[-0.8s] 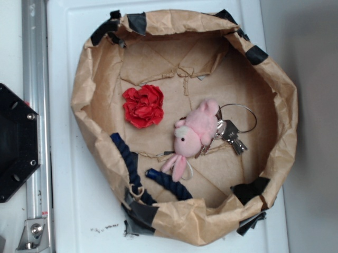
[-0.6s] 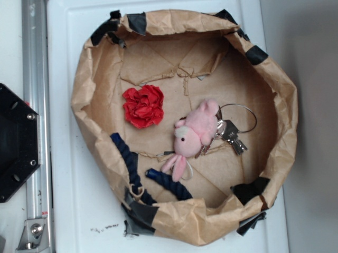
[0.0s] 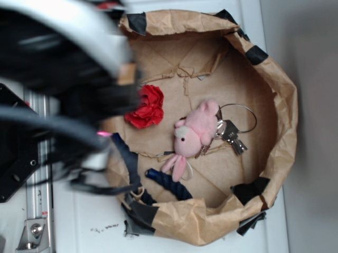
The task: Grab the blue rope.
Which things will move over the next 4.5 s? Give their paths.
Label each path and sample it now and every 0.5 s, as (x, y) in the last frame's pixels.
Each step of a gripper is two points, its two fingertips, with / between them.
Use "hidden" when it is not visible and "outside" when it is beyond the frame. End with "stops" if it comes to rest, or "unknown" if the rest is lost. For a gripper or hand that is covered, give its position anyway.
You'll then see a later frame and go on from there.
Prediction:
dark blue rope: (149, 178) (149, 178) hidden hidden hidden hidden (176, 202) (175, 192) (178, 191) (182, 192)
pink plush bunny: (193, 134) (193, 134) (193, 134) (193, 134) (193, 134) (193, 134) (192, 130) (189, 119) (187, 119) (185, 121)
keys on a wire ring: (230, 130) (230, 130) (230, 130) (230, 130) (230, 130) (230, 130) (230, 126) (228, 116) stops
black robot gripper: (126, 87)/(110, 124) (202, 129)/(175, 134) (190, 147)/(160, 147) (178, 164)/(145, 161) (178, 177)/(145, 174) (200, 181)/(167, 184) (211, 175)/(177, 182) (207, 153)/(171, 162) (212, 155)/(177, 165) (218, 161)/(185, 171)

